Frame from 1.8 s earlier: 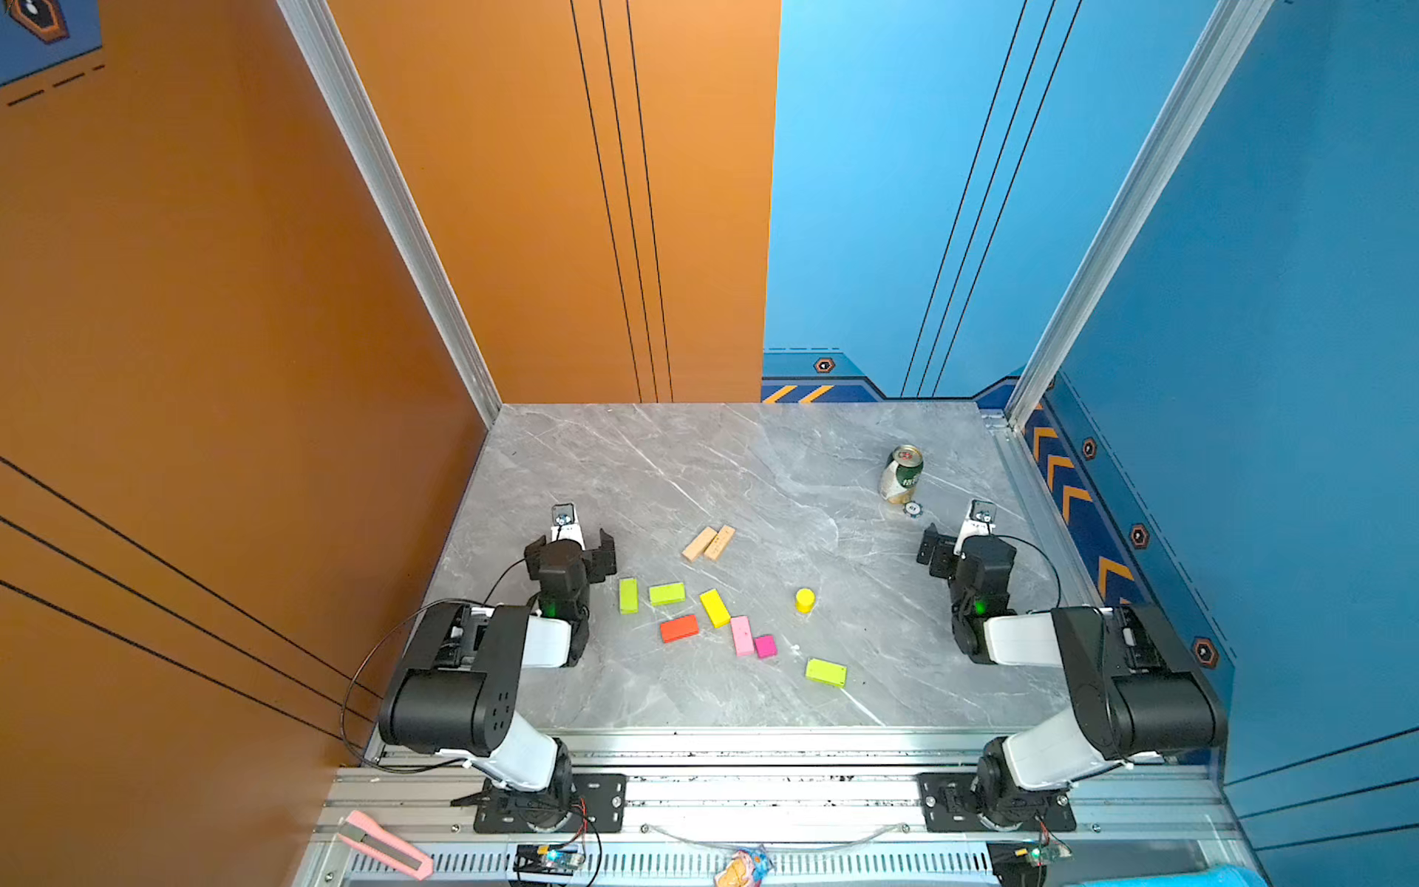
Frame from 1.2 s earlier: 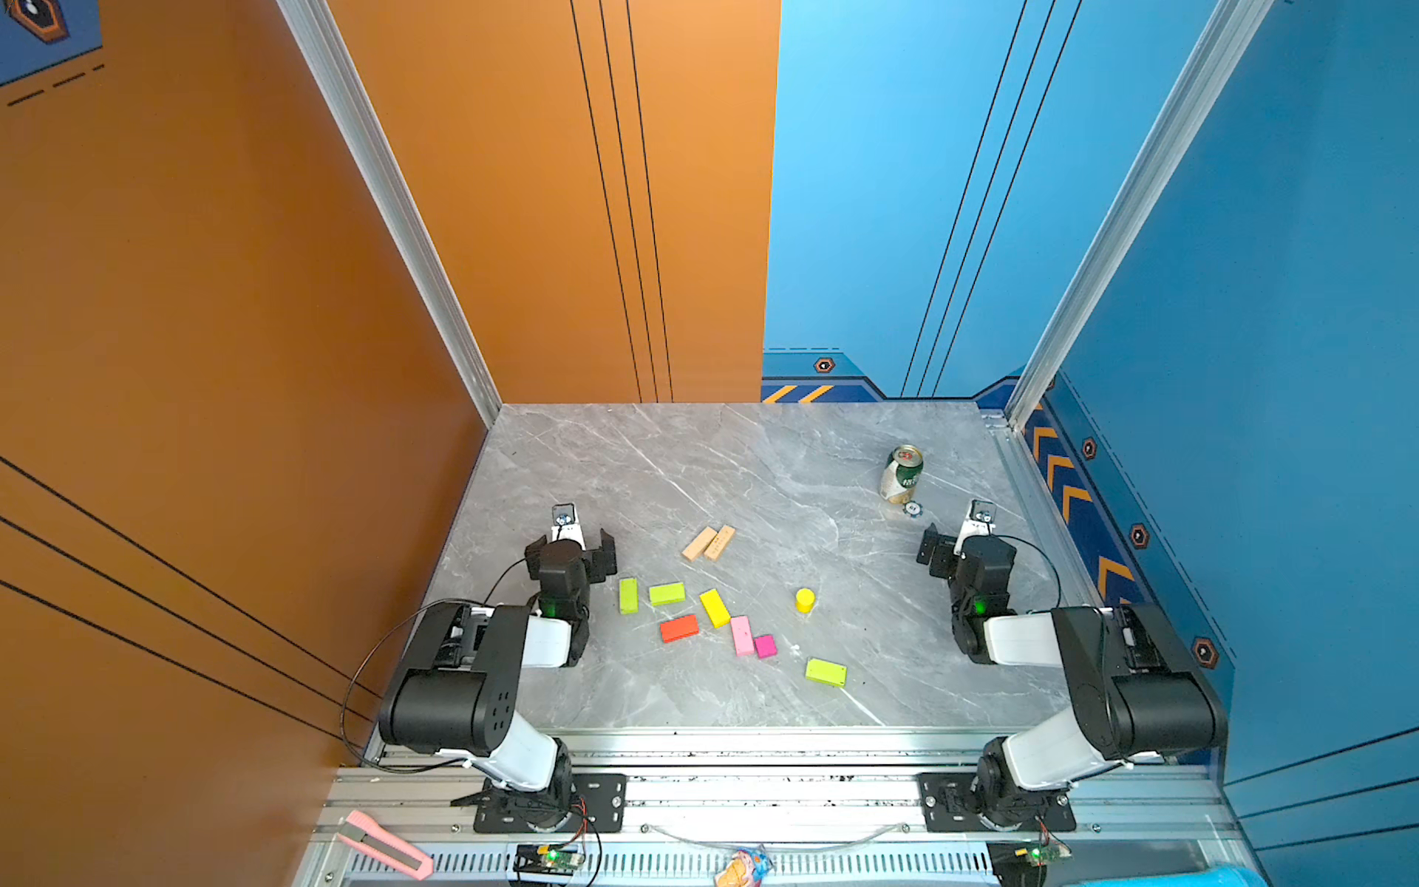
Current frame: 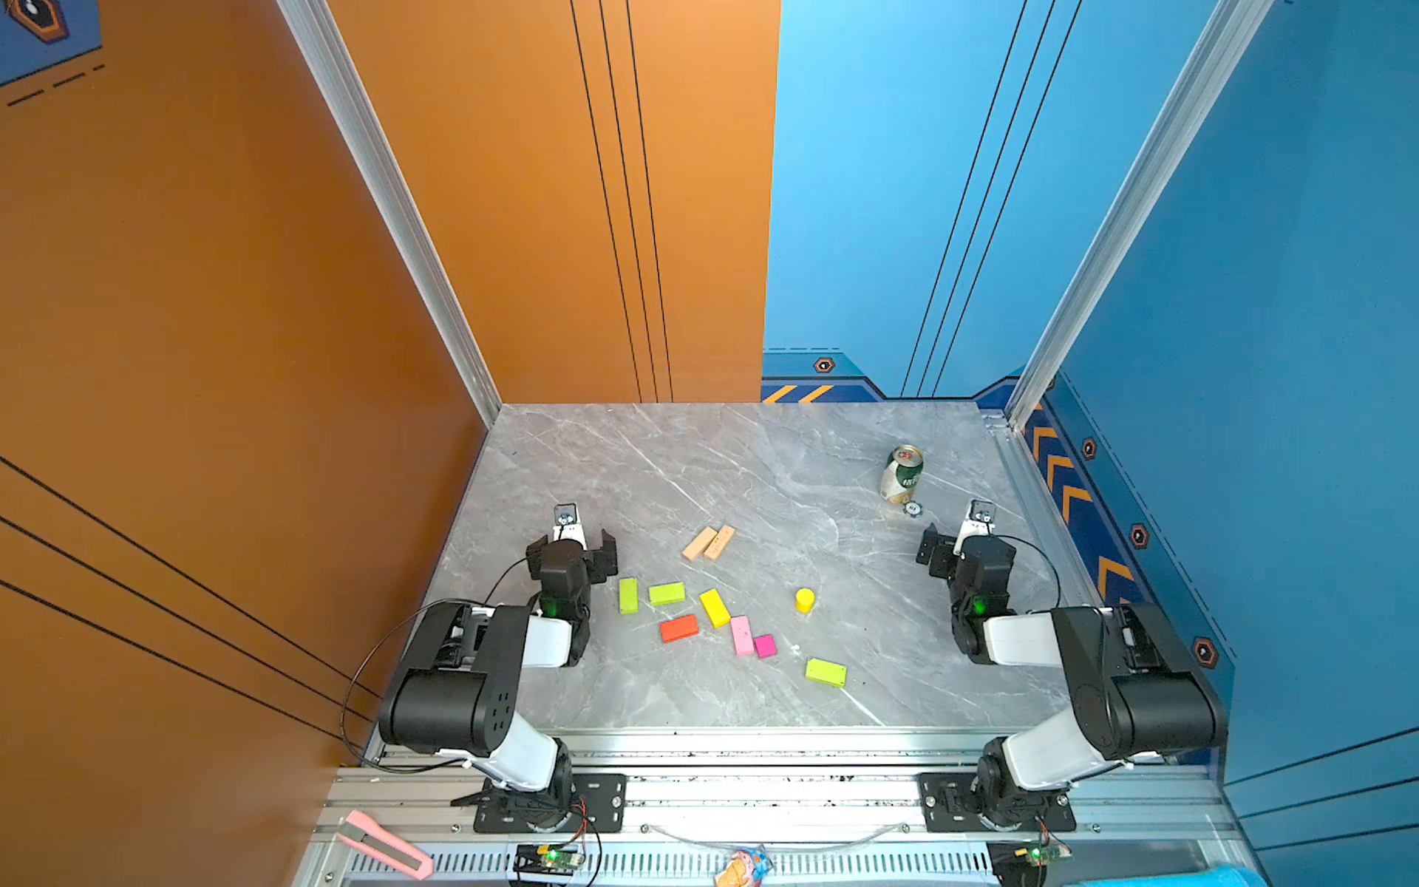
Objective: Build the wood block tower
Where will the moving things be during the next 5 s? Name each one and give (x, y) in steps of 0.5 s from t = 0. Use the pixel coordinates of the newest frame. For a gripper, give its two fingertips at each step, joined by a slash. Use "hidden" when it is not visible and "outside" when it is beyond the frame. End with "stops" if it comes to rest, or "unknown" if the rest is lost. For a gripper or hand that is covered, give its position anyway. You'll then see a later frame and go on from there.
robot's left gripper: (550, 538)/(603, 533) (572, 496)/(630, 496) (618, 549)/(676, 553) (632, 563)/(687, 568) (662, 543)/(708, 550) (666, 538)/(705, 547) (671, 538)/(706, 547) (674, 537)/(704, 545) (675, 543)/(704, 550) (695, 547)/(711, 549) (735, 552)/(748, 552)
robot's right gripper: (932, 527)/(988, 538) (935, 474)/(995, 489) (889, 506)/(950, 519) (852, 521)/(913, 530) (864, 534)/(927, 542) (866, 541)/(928, 549) (870, 544)/(931, 552) (874, 549)/(935, 559) (883, 553)/(945, 564) (895, 559)/(956, 571) (912, 566)/(972, 581)

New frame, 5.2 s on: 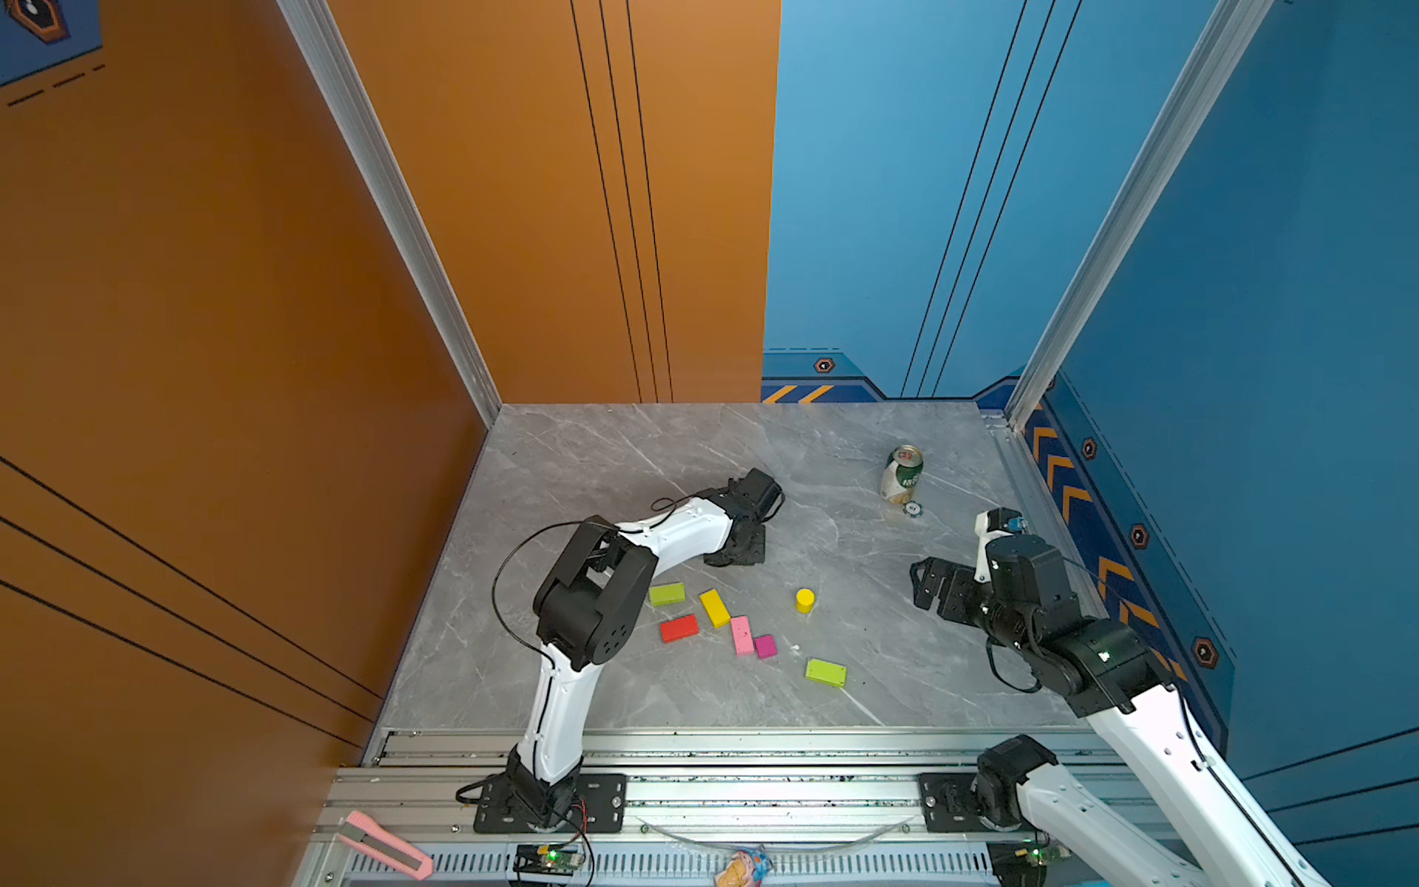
robot's left gripper: (731, 552)/(744, 552) (718, 546)/(731, 546) (727, 551)/(740, 551) (723, 550)/(746, 550) (728, 547)/(745, 548) (730, 548)/(744, 548) (731, 546)/(745, 546) (723, 544)/(750, 546) (720, 514)/(759, 516) (683, 544)/(741, 554) (633, 637)/(693, 645)
robot's right gripper: (912, 569)/(972, 584) (909, 571)/(969, 586) (909, 571)/(969, 586) (909, 571)/(969, 587) (909, 571)/(969, 587) (909, 571)/(969, 587) (909, 572)/(969, 587) (909, 573)/(969, 588) (912, 579)/(973, 594) (902, 589)/(962, 602) (833, 605)/(895, 603)

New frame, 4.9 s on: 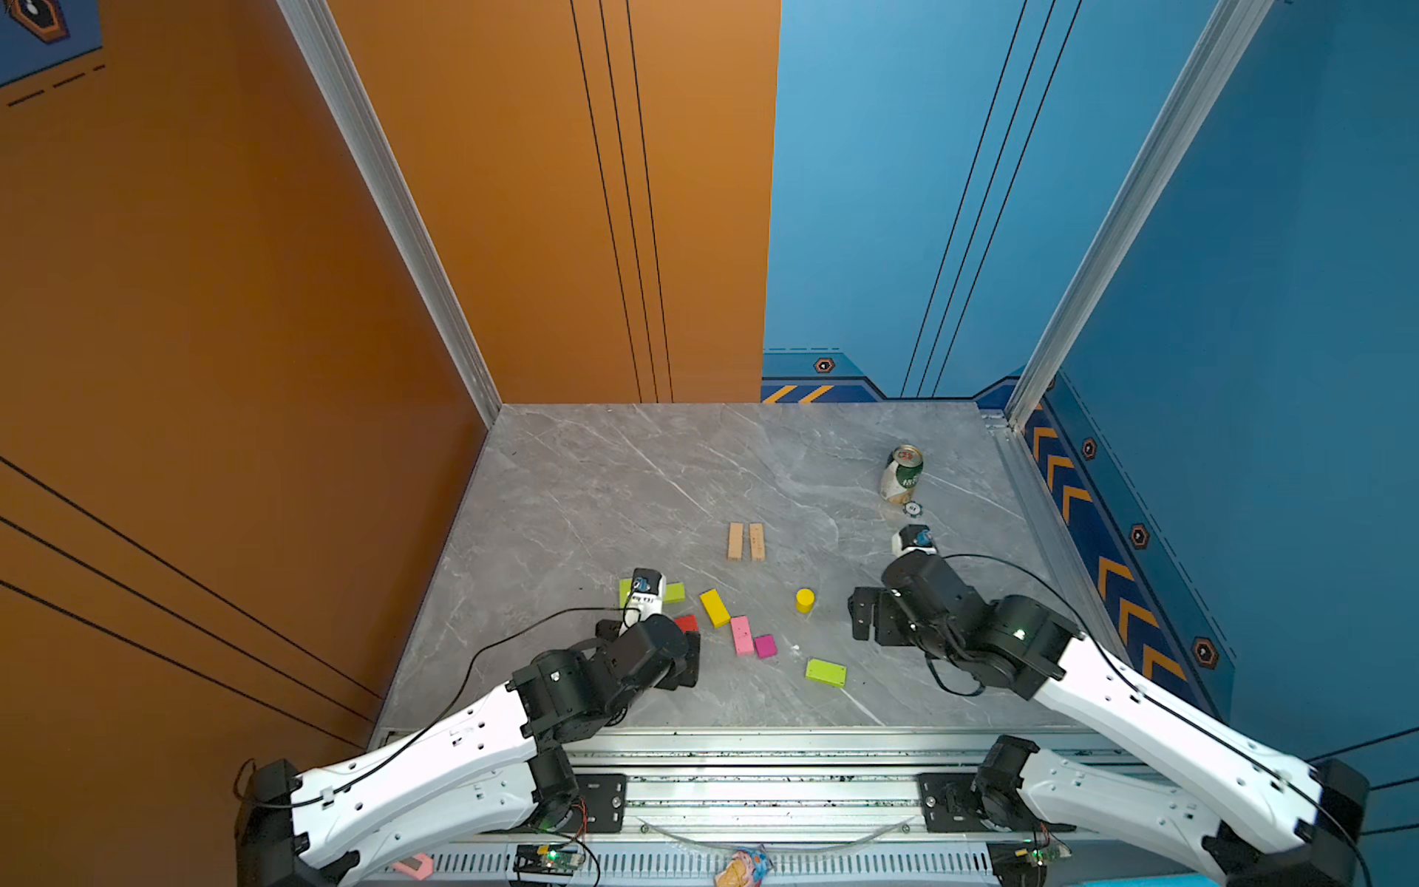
robot's left gripper: (637, 627)/(697, 636) (629, 647)/(687, 652) (628, 650)/(686, 656) (625, 649)/(685, 654) (625, 648)/(684, 654) (623, 646)/(683, 652) (624, 644)/(684, 649) (625, 642)/(684, 647) (621, 650)/(680, 655) stops
robot's right gripper: (851, 603)/(913, 605) (783, 590)/(835, 585) (730, 585)/(772, 575) (698, 596)/(738, 583) (695, 602)/(734, 589) (709, 590)/(748, 580) (733, 595)/(772, 585) (725, 587)/(767, 576) (711, 605)/(753, 593) (704, 615)/(746, 603) (703, 620)/(745, 610)

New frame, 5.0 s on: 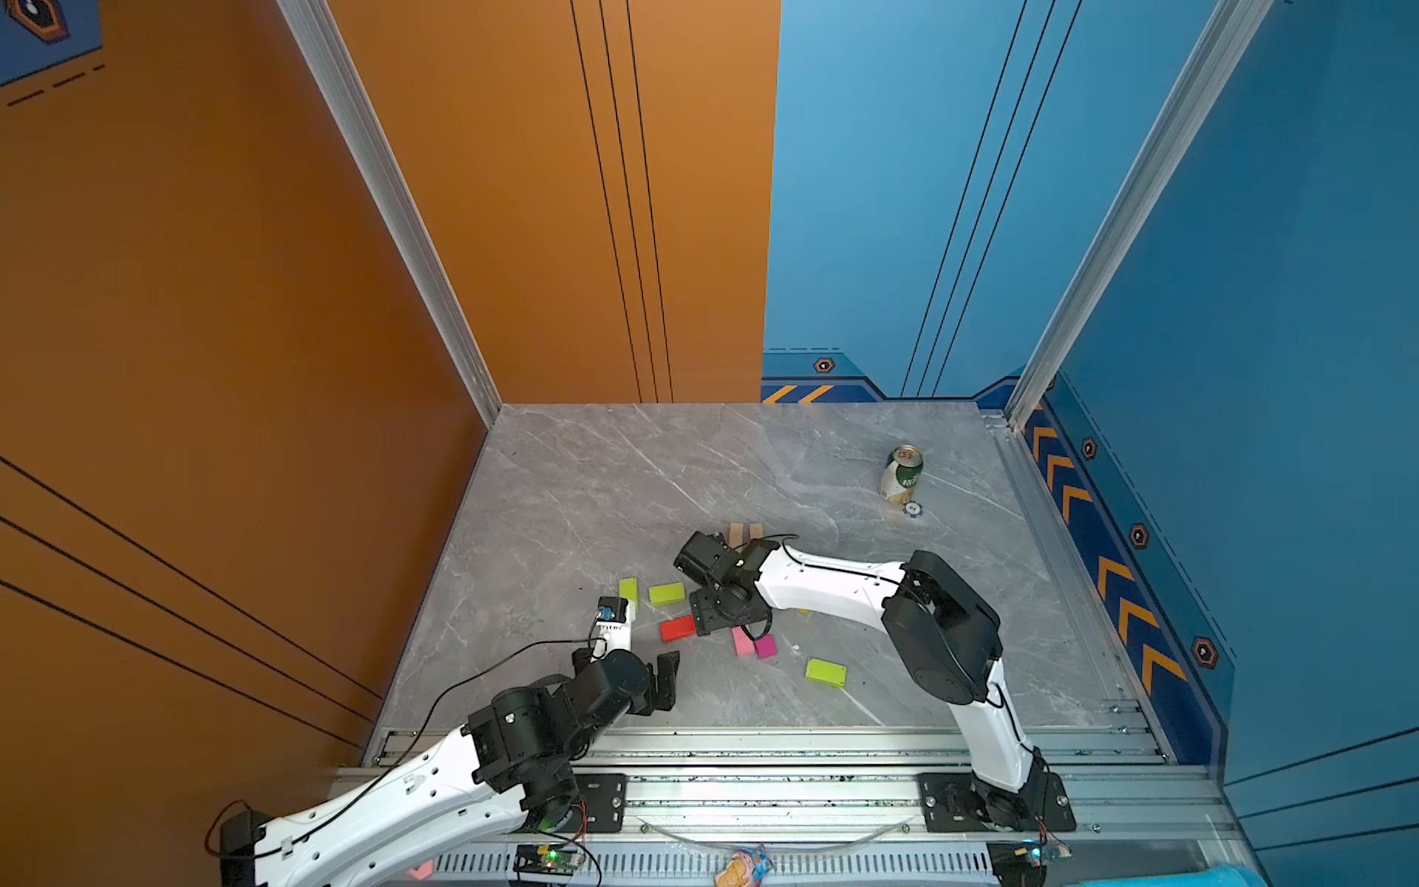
robot's left gripper: (619, 652)/(677, 657) (618, 651)/(676, 657) (618, 651)/(676, 658) (616, 650)/(674, 657) (614, 640)/(673, 647) (619, 628)/(677, 633) stops
robot's right gripper: (703, 620)/(745, 610) (703, 618)/(739, 610) (704, 616)/(737, 608) (710, 594)/(742, 586) (727, 524)/(759, 523) (730, 526)/(761, 525) (731, 523)/(762, 523) (732, 526)/(762, 526) stops

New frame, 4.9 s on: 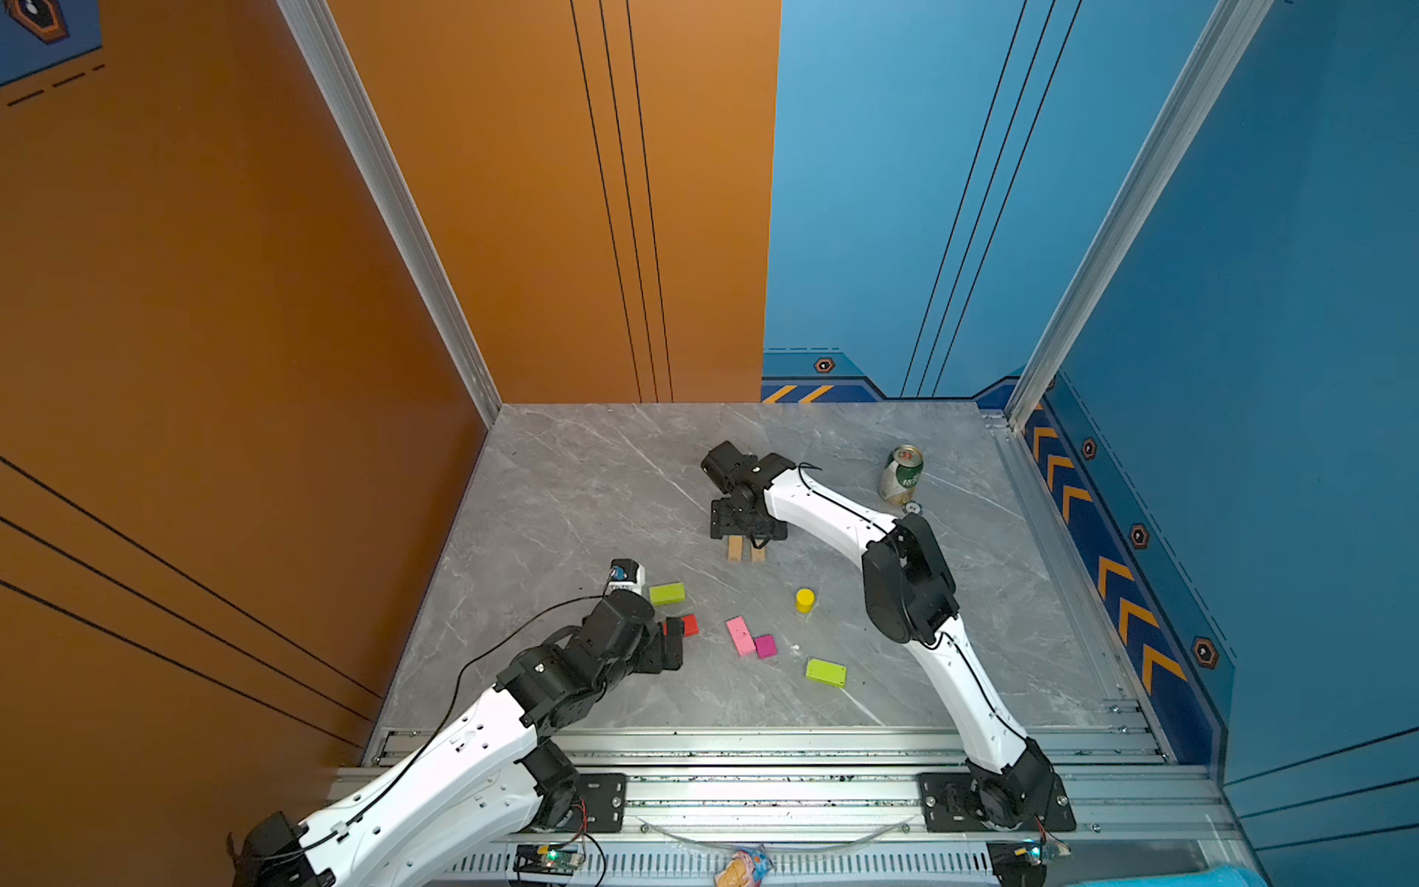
robot's left gripper: (625, 624)/(682, 626) (629, 629)/(686, 632) (658, 667)/(716, 679) (674, 668)/(734, 680) (671, 630)/(728, 635) (651, 608)/(708, 608) (648, 606)/(703, 604) (648, 602)/(701, 597) (653, 599)/(695, 591) (658, 596)/(691, 591) (674, 588)/(707, 584)
robot's right gripper: (724, 530)/(769, 531) (740, 527)/(796, 524) (787, 596)/(845, 587) (821, 612)/(879, 607) (838, 622)/(896, 626) (828, 619)/(887, 623) (810, 616)/(868, 612) (816, 608)/(874, 605) stops

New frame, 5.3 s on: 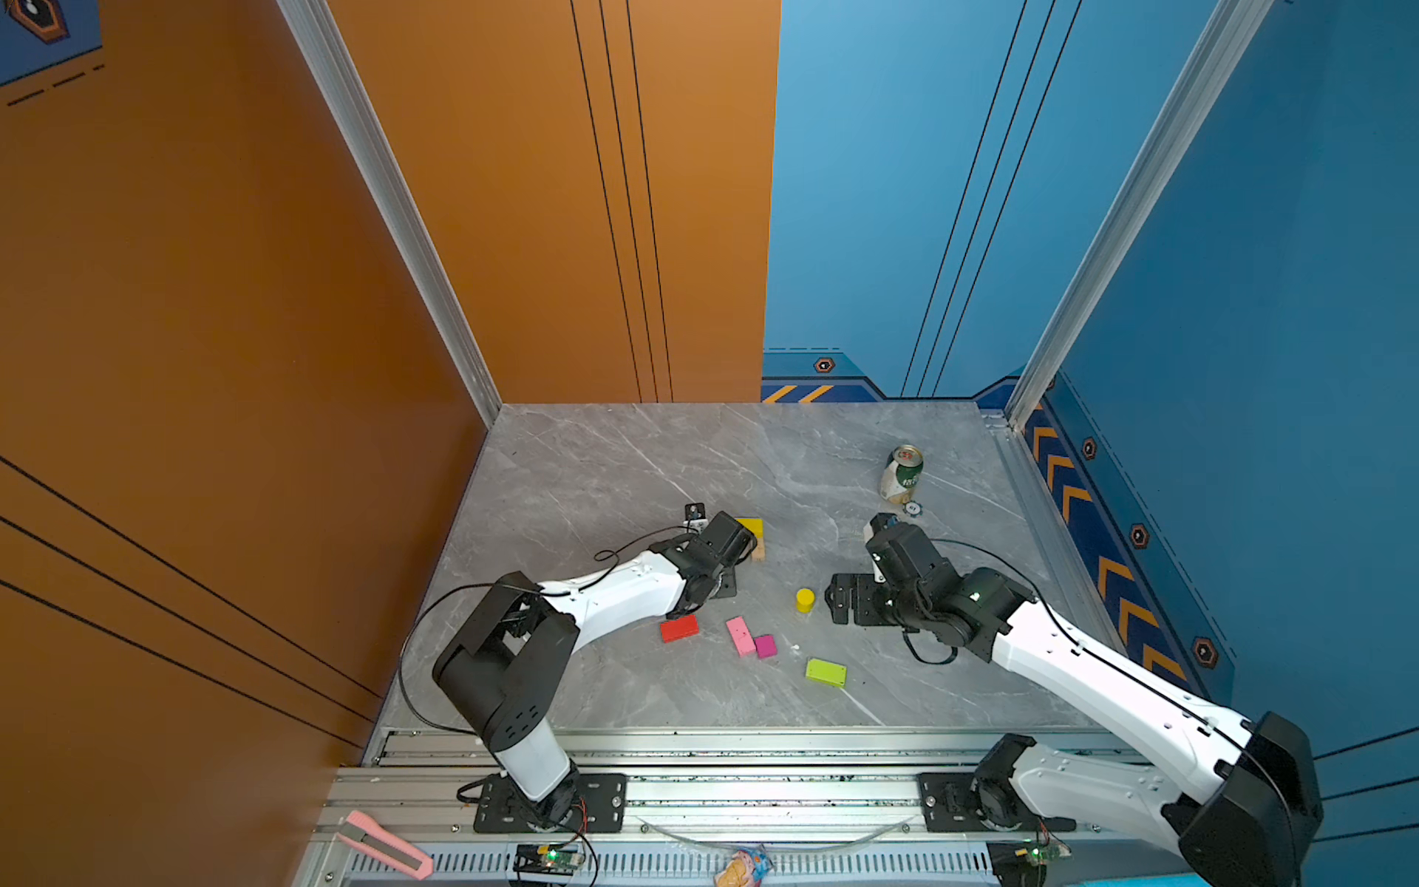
robot's left gripper: (690, 578)/(723, 574) (713, 565)/(746, 564) (732, 554)/(765, 555) (735, 551)/(767, 552) (732, 546)/(764, 547) (733, 548)/(764, 548) (733, 547)/(765, 548) (733, 548)/(766, 548) (725, 547)/(774, 549) stops
robot's right gripper: (826, 597)/(883, 597) (844, 592)/(901, 596) (856, 594)/(912, 599) stops

